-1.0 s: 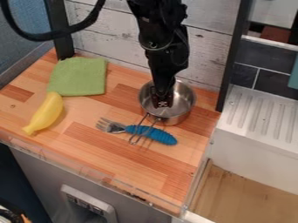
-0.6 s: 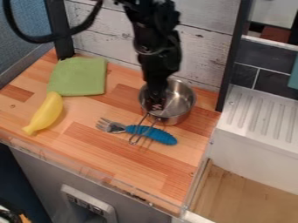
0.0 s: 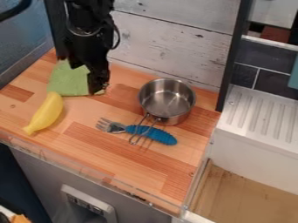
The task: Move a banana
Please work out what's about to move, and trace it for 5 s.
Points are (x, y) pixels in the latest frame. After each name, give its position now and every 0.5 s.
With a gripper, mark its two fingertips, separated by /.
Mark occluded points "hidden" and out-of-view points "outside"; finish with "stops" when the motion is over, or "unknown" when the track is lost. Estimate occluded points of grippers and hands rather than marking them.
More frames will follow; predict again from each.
yellow toy banana: (46, 114) (46, 114) (46, 114) (46, 114) (45, 114) (39, 107) (56, 91) (86, 100) (117, 122) (134, 140) (139, 157)
black robot gripper: (74, 67)/(95, 93) (39, 78)/(66, 96) (29, 98)/(56, 112) (38, 106)/(64, 116) (40, 108)/(61, 117) (37, 102)/(55, 112) (52, 84)/(73, 97) (83, 91)/(107, 106) (114, 114)/(137, 129) (132, 132)/(154, 149) (139, 150)/(158, 168)

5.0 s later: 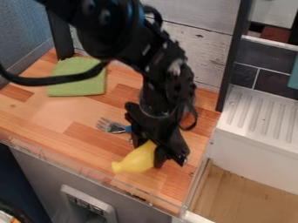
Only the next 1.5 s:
yellow toy banana: (139, 157) (138, 168) (142, 172) (147, 171)
black robot gripper: (139, 150)/(158, 168) (139, 160)/(157, 180) (142, 164)/(162, 185) (142, 161)/(167, 188)

